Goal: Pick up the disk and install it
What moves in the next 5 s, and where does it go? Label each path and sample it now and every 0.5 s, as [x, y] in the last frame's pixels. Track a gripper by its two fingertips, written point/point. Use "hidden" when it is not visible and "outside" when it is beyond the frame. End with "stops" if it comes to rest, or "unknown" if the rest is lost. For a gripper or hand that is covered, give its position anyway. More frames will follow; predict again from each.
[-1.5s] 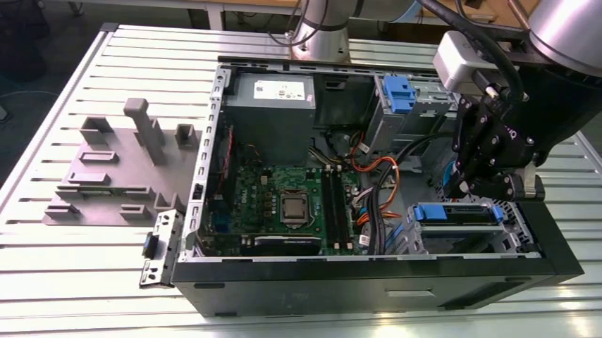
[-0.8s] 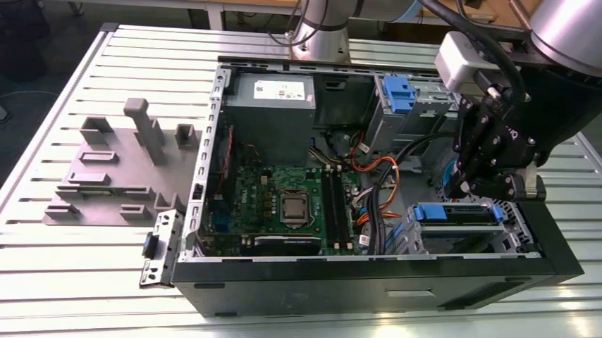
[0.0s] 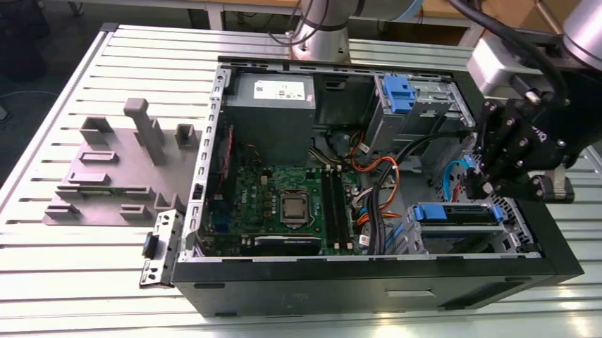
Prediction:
gripper: [473, 194]/[473, 195] [491, 195]/[491, 195] [506, 195]/[506, 196] [506, 195]/[507, 195] [505, 192]/[505, 192] [502, 186]/[502, 186] [499, 181]/[500, 182] stops

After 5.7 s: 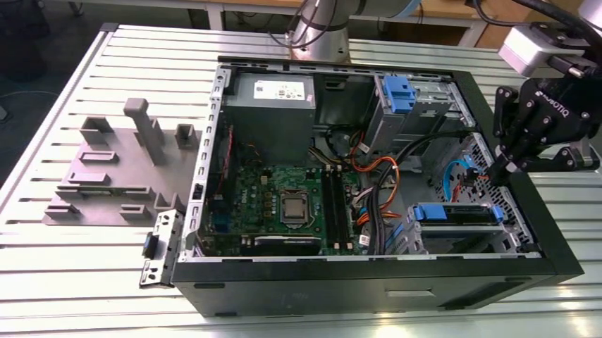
gripper: [496, 176]/[497, 176] [494, 172]/[500, 180] [494, 171]/[500, 180] [494, 171]/[501, 180] [494, 168]/[504, 181] stops

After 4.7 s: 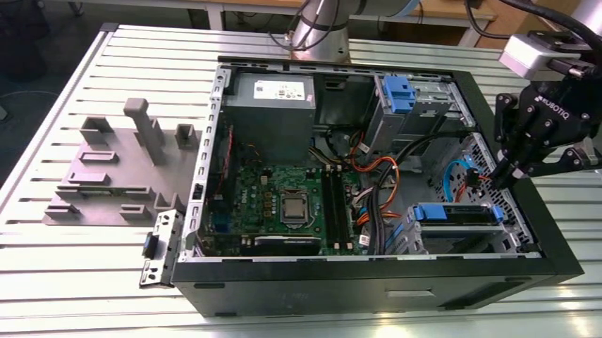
black SATA power connector: [493, 182] [491, 184] [489, 185] [488, 187] [486, 188] [486, 191] [483, 190] [481, 189] [480, 192] [479, 194] [478, 197]
gripper: [500, 180]/[504, 185] [497, 180]/[501, 185] [495, 181]/[498, 186] [492, 182]/[495, 187] [491, 186]/[495, 191] [491, 191]/[495, 195] [488, 189]/[492, 193] [487, 187]/[490, 192] [486, 189]/[489, 194] [485, 190]/[488, 195] [483, 195]/[487, 200]

